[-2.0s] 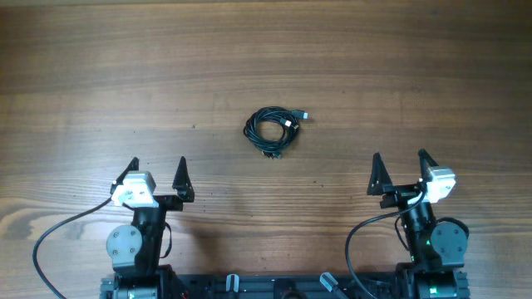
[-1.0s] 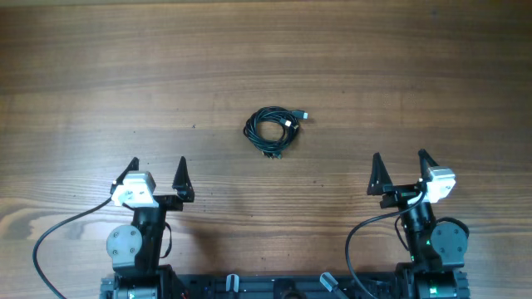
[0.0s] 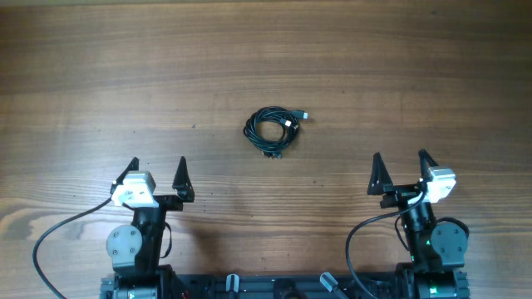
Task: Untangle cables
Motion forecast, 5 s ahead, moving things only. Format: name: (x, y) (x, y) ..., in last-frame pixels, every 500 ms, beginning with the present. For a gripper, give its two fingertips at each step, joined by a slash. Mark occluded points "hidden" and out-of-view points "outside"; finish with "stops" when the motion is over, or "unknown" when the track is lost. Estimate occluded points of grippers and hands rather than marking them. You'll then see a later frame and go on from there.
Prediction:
black cable bundle: (274, 130) (274, 130) (274, 130) (274, 130) (274, 130) (274, 130) (274, 130) (273, 129) (271, 127) (281, 106) (294, 101)
robot's left gripper: (138, 159)/(181, 158) (141, 159)/(183, 158) (140, 156)/(182, 154) (151, 114)/(191, 115) (198, 77)/(233, 75) (241, 103)/(268, 100) (224, 133)/(246, 116) (239, 138)/(255, 125) (249, 141)/(250, 140) (259, 92)/(260, 92) (268, 96)/(269, 97)
robot's right gripper: (377, 154)/(419, 151) (369, 157)/(409, 150) (364, 137)/(403, 130) (355, 88)/(393, 82) (351, 77)/(388, 72) (348, 74)/(382, 76) (346, 79)/(375, 86) (345, 81)/(372, 90) (345, 82)/(372, 90) (341, 74)/(364, 79) (326, 72)/(344, 71)

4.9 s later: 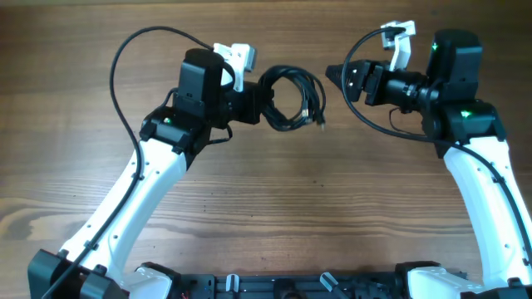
black cable bundle: (293, 98) (298, 111) (298, 102) (295, 68) (288, 55) (299, 62) (311, 55) (318, 50) (309, 69) (296, 71) (304, 80)
robot's left gripper: (268, 92)/(269, 92) (278, 103)/(279, 104) (277, 103)/(278, 103) (276, 71)/(277, 70) (265, 67)/(266, 65) (281, 76)/(282, 75) (289, 73)/(289, 72) (293, 51)/(293, 50) (290, 73)/(290, 73) (277, 69)/(277, 68) (288, 79)/(289, 79)
robot's right gripper: (328, 71)/(346, 71) (310, 89)/(326, 85) (327, 74)/(341, 73) (328, 78)/(339, 79) (300, 90)/(312, 88) (297, 74)/(307, 75) (317, 78)/(320, 79) (317, 63)/(320, 65) (304, 88)/(318, 88) (304, 86)/(319, 85) (298, 69)/(309, 71)

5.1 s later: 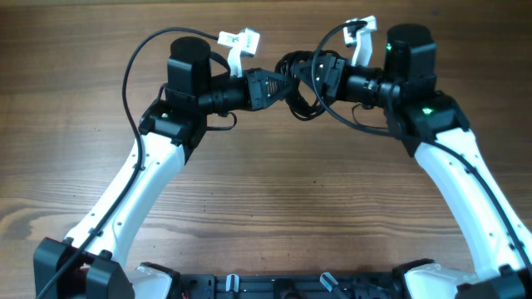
black cable bundle: (307, 82) (307, 85) (307, 87) (308, 80) (293, 89) (287, 99) (285, 101) (289, 104) (296, 104) (303, 102) (304, 86)
robot's left gripper: (292, 82)/(293, 82) (286, 85)/(287, 85) (275, 95)/(276, 94) (279, 65)/(280, 65) (257, 64)/(258, 64) (268, 98)/(269, 97) (265, 97)/(265, 97) (273, 102)/(274, 102) (283, 105)/(283, 105) (289, 97)/(290, 97) (287, 84)/(287, 84)
robot's right gripper: (296, 68)/(306, 71) (308, 65)/(309, 65) (375, 42)/(375, 42) (385, 85)/(385, 85) (362, 90)/(368, 93) (362, 66)/(378, 78) (341, 79)/(360, 88) (326, 76)/(347, 83) (323, 78)/(345, 82) (304, 80)/(326, 82) (306, 66)/(319, 69)

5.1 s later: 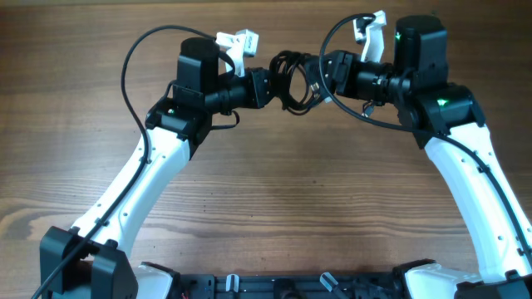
black cable bundle: (304, 82) (307, 81) (308, 80) (310, 81) (318, 79) (321, 81) (315, 90) (312, 92) (308, 92) (303, 93) (298, 87)
robot's left gripper: (285, 78)/(286, 78) (291, 78)/(291, 78) (291, 75)/(291, 75) (291, 80)/(292, 80) (284, 84)/(285, 84) (272, 99)/(273, 99) (279, 90)/(279, 90) (285, 89)/(286, 89) (287, 89)/(287, 89) (287, 89)/(287, 89) (272, 95)/(272, 95)
robot's right gripper: (307, 66)/(319, 70) (298, 65)/(306, 69) (295, 65)/(296, 65) (292, 70)/(292, 70) (344, 51)/(344, 51) (434, 37)/(434, 37) (422, 50)/(427, 59) (358, 59)/(373, 67) (309, 77)/(323, 82) (287, 78)/(293, 80) (313, 71)/(313, 71)

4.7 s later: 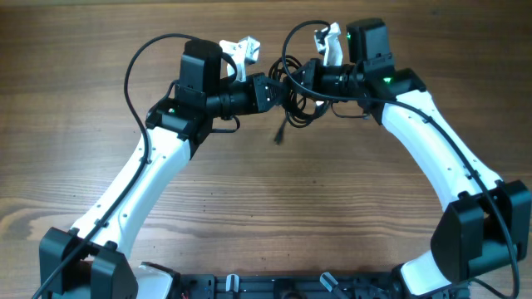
black cable bundle: (301, 94) (295, 82) (290, 70) (290, 69) (304, 83) (331, 97) (333, 94) (334, 94) (331, 94) (314, 97) (300, 98)
robot's left gripper: (287, 89)/(287, 89) (263, 93)/(264, 92) (264, 79)/(265, 79) (211, 65)/(211, 64) (243, 75)/(262, 75) (253, 104)/(281, 102) (280, 88)/(305, 84) (291, 106)/(312, 99) (292, 98)/(303, 91) (292, 96)/(292, 96) (283, 75)/(283, 75)
robot's right gripper: (286, 81)/(287, 81) (344, 57)/(345, 57) (373, 71)/(374, 72) (379, 71)/(380, 71) (394, 74)/(395, 75) (387, 79)/(400, 89) (381, 69)/(395, 79) (381, 69)/(396, 80) (381, 70)/(395, 81) (370, 71)/(385, 80) (336, 80)/(349, 84)

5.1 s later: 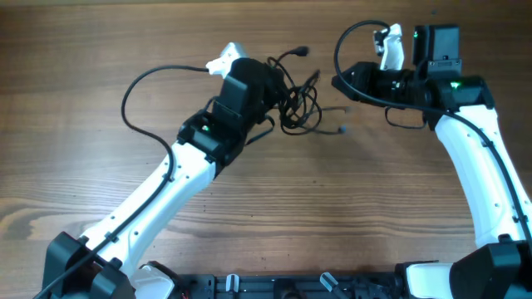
black cable bundle: (299, 96) (295, 87) (292, 81) (291, 84) (293, 102) (295, 113) (297, 112) (300, 113) (303, 116) (306, 118) (308, 118)
robot's left gripper: (277, 73)/(278, 72) (277, 60)/(277, 59) (285, 60)/(285, 60) (284, 59)/(284, 59) (262, 66)/(262, 66) (217, 110)/(217, 105) (213, 118)/(230, 101) (245, 92)/(269, 76) (261, 100)/(279, 94) (271, 104)/(290, 100) (277, 112)/(298, 109)
robot's right gripper: (333, 81)/(345, 85) (312, 88)/(325, 89) (304, 79)/(321, 75) (301, 82)/(319, 73) (303, 81)/(304, 81) (313, 96)/(313, 96) (314, 88)/(315, 88) (315, 90)/(315, 90) stops

